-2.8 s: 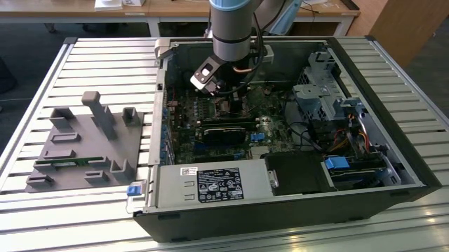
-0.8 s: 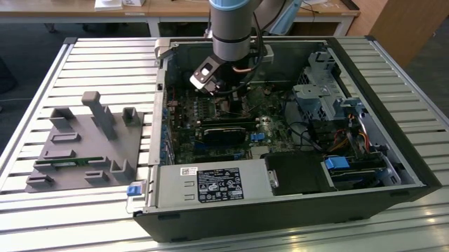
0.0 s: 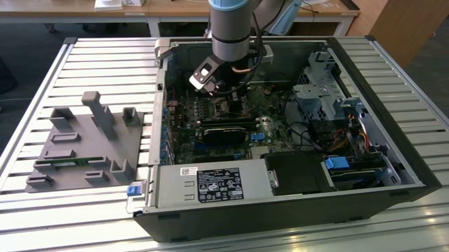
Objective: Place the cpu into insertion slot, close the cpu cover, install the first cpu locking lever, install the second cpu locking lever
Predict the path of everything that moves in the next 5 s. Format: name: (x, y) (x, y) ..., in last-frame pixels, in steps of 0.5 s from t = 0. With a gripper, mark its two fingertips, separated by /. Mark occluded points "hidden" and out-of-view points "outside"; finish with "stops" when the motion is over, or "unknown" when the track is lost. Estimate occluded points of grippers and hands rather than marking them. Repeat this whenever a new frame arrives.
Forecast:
gripper: (232, 118)/(229, 106) (231, 119)/(229, 106) (232, 119)/(230, 106) (232, 119)/(230, 105) (232, 119)/(230, 105) (232, 118)/(230, 103) (232, 116)/(230, 103) (232, 113)/(230, 106) (231, 110)/(231, 109) stops

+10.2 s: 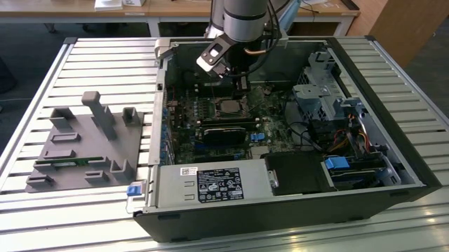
gripper: (236, 103)/(236, 102) (240, 102)/(240, 102) (244, 102)/(244, 102) (245, 99)/(245, 99) (245, 97)/(245, 97) (245, 97)/(245, 97) (250, 97)/(250, 96) (252, 96)/(252, 96) (253, 96)/(253, 95) (256, 95)/(256, 95) (259, 95)/(259, 95)

